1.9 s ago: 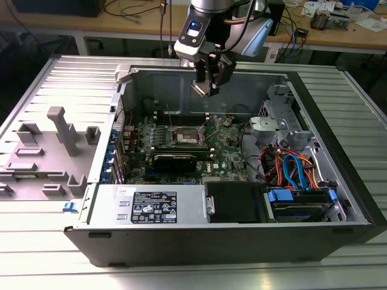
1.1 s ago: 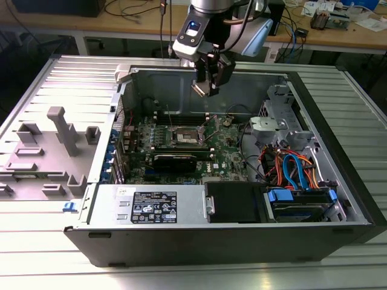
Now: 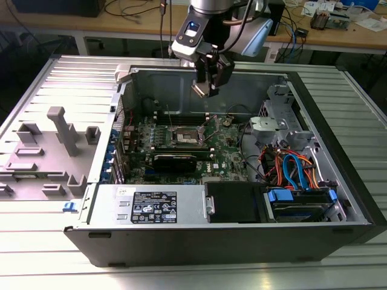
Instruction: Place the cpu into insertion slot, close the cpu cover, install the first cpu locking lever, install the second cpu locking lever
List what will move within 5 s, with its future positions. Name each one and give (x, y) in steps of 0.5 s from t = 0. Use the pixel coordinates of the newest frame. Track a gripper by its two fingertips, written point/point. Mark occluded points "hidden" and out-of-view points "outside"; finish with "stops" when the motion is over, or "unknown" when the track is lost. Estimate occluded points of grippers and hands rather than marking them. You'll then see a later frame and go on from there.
silver CPU chip: (204, 88) (203, 89) (202, 90) (201, 90) (199, 91) (199, 92) (199, 92) stops
gripper: (212, 94)/(201, 83) (209, 94)/(199, 84) (208, 95)/(198, 84) (208, 96)/(198, 85) (208, 97)/(197, 86) (206, 98)/(196, 87) (205, 99)/(196, 87) stops

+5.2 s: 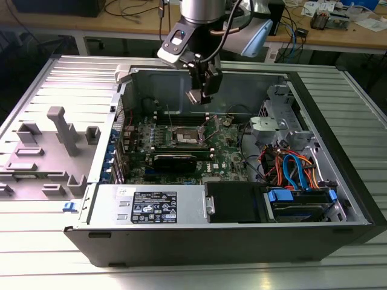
silver CPU chip: (198, 95) (197, 98) (196, 100) (195, 102) (194, 105) (191, 109) (187, 112) (186, 115) (186, 117) stops
gripper: (204, 102)/(197, 90) (203, 105)/(198, 93) (201, 107)/(197, 95) (200, 108)/(196, 96) (197, 111)/(194, 99) (193, 115)/(191, 102) (188, 118)/(188, 106) (188, 121)/(187, 108) (188, 124)/(187, 111) stops

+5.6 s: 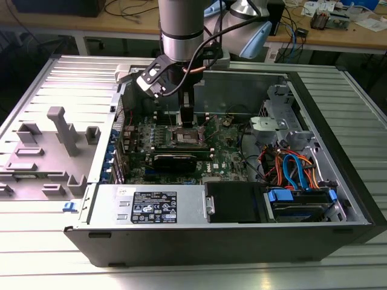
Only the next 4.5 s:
silver CPU chip: (186, 120) (186, 120) (186, 120) (186, 121) (186, 122) (186, 123) (186, 124) (186, 125) (186, 127) (186, 129)
gripper: (188, 126)/(187, 113) (188, 126)/(187, 113) (188, 126)/(187, 114) (188, 128)/(187, 116) (188, 129)/(187, 117) (188, 129)/(187, 117) (188, 129)/(187, 117) (188, 132)/(187, 119) (188, 134)/(187, 122) (188, 135)/(187, 123)

